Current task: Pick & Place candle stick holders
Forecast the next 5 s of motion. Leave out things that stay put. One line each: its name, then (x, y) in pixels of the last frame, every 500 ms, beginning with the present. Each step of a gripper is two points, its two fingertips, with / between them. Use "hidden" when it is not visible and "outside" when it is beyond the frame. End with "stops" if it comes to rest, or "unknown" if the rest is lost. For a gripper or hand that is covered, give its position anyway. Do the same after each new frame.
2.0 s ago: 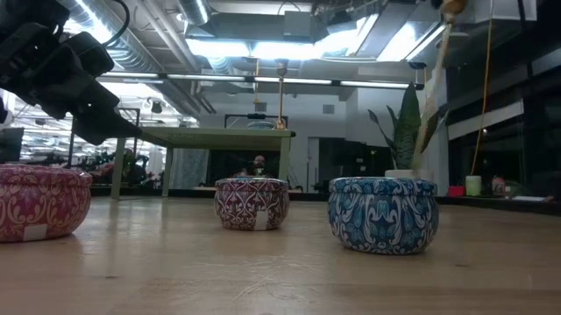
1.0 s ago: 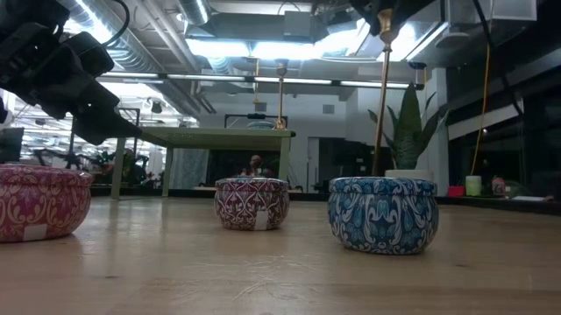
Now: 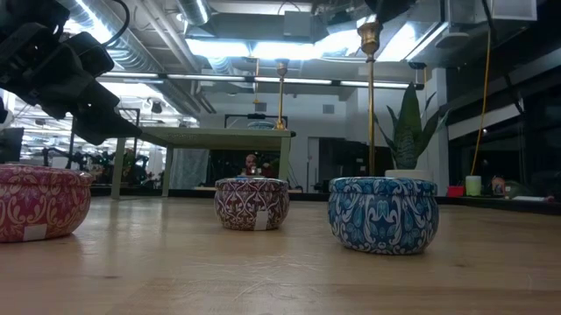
brass candlestick holder: (371, 116) (371, 116) (371, 116) (371, 116) (371, 116) (363, 102) (342, 65) (315, 29) (269, 22) (231, 18) (215, 16)
robot's right gripper: outside/(381, 23) (426, 10)/(400, 39) (396, 49)/(374, 72) (368, 61)/(354, 78) (364, 65)/(359, 72) (362, 66)/(360, 69) (342, 3)/(340, 6) outside outside outside outside

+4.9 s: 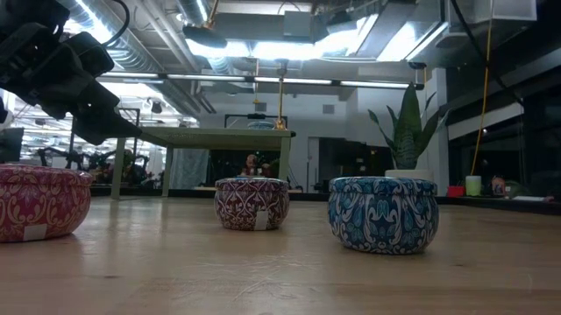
brass candlestick holder: (211, 15) (231, 20) (235, 39) (240, 57) (245, 76) stops
robot's right gripper: outside outside (247, 8)/(248, 10) (245, 32)/(247, 34) (245, 41)/(246, 42) (243, 45)/(246, 49) (242, 43)/(247, 51) (242, 44)/(251, 57) (265, 19)/(273, 35) outside outside

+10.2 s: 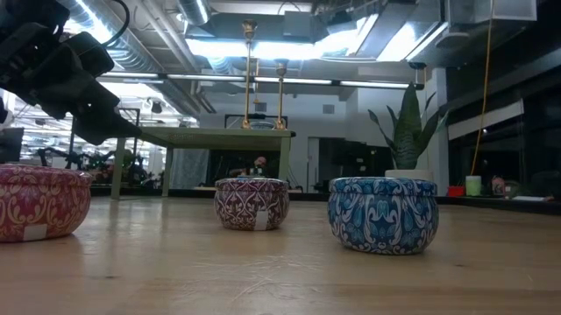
brass candlestick holder: hidden hidden hidden hidden hidden hidden hidden hidden (467, 9) (396, 3) hidden

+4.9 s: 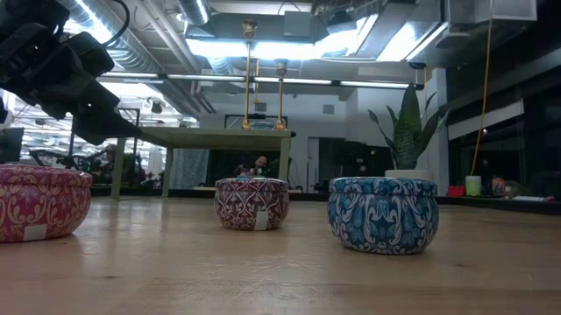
brass candlestick holder: hidden hidden hidden hidden hidden (209, 119) (255, 161) (292, 184) (320, 196) (326, 197) (330, 197)
robot's right gripper: outside outside outside outside outside outside outside outside (319, 29)/(299, 49) (345, 45)/(320, 63) (353, 96)/(328, 105)

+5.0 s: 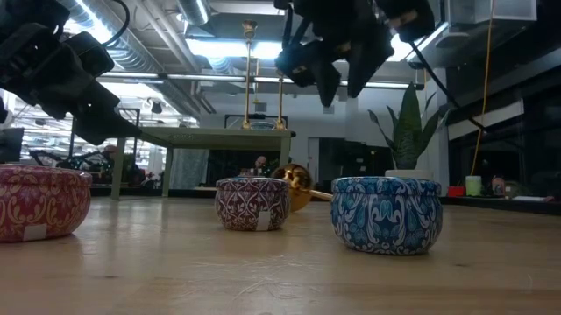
brass candlestick holder: (330, 197) (317, 197) (298, 197) (280, 196) (273, 196) (273, 196) (273, 196) (273, 196) (273, 196) (262, 197) (249, 197)
maroon patterned tin: (252, 204) (252, 204) (252, 204) (252, 204) (252, 204) (252, 204) (252, 204) (252, 204) (252, 204) (215, 203) (172, 202)
robot's right gripper: (351, 98)/(327, 107) (319, 97)/(297, 101) (331, 101)/(307, 104) (345, 105)/(317, 107) (328, 91)/(304, 99) (293, 94)/(285, 111) (259, 149)/(262, 165) (265, 154)/(248, 153) (265, 164)/(241, 145) (267, 193)/(245, 173) (252, 207)/(230, 187)

